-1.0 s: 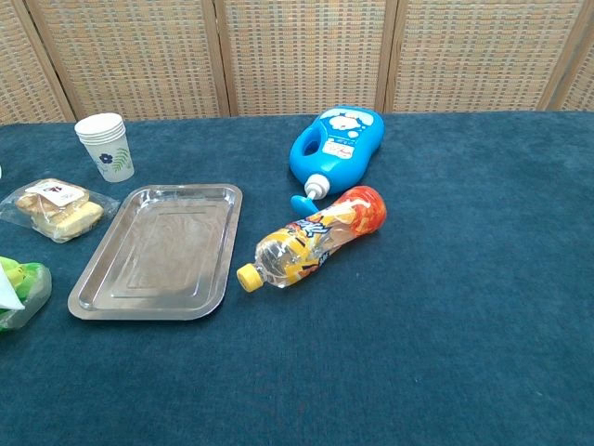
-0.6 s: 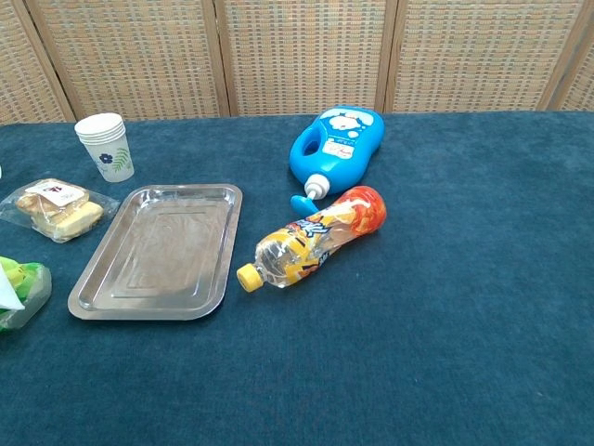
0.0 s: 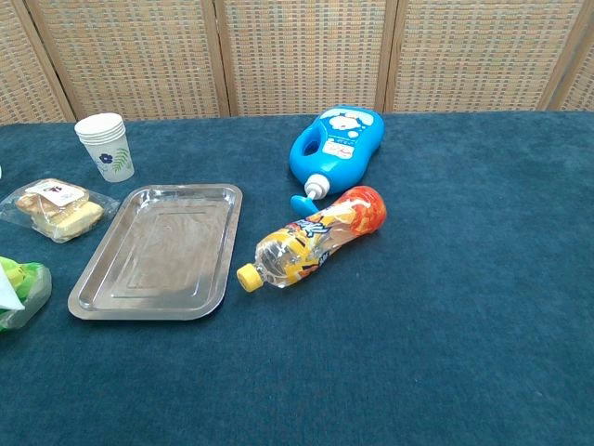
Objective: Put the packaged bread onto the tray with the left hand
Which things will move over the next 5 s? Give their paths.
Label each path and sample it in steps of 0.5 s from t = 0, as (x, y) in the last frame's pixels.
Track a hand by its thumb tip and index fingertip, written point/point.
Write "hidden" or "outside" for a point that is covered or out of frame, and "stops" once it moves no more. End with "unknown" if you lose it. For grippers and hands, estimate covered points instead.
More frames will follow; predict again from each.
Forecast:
packaged bread: (58, 210) (58, 210) (58, 210) (58, 210) (58, 210) (58, 210) (58, 210) (59, 210) (63, 210) (71, 199) (104, 185)
left robot hand: outside outside (0, 193)/(18, 131) (0, 217)/(56, 153) (0, 224)/(57, 159) (0, 226)/(46, 163) (6, 230)/(54, 169) (29, 228)/(72, 181) (38, 219)/(70, 184) (46, 207)/(78, 173) (79, 192)/(112, 158)

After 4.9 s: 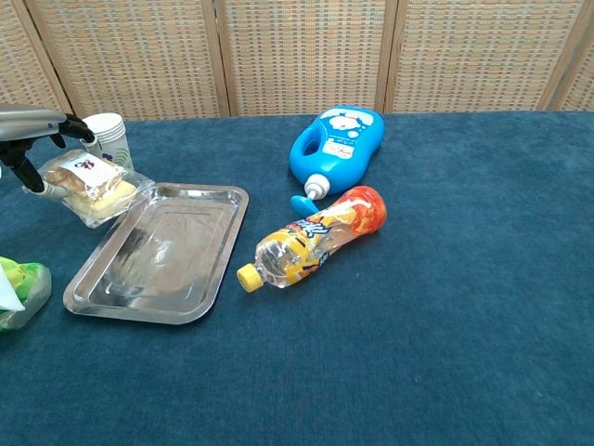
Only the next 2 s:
packaged bread: (92, 186) (150, 182) (185, 213) (179, 218) (179, 218)
left robot hand: (68, 193)/(100, 159) (124, 189)/(158, 154) (154, 212)/(191, 173) (117, 208)/(175, 131) (0, 135)/(21, 59)

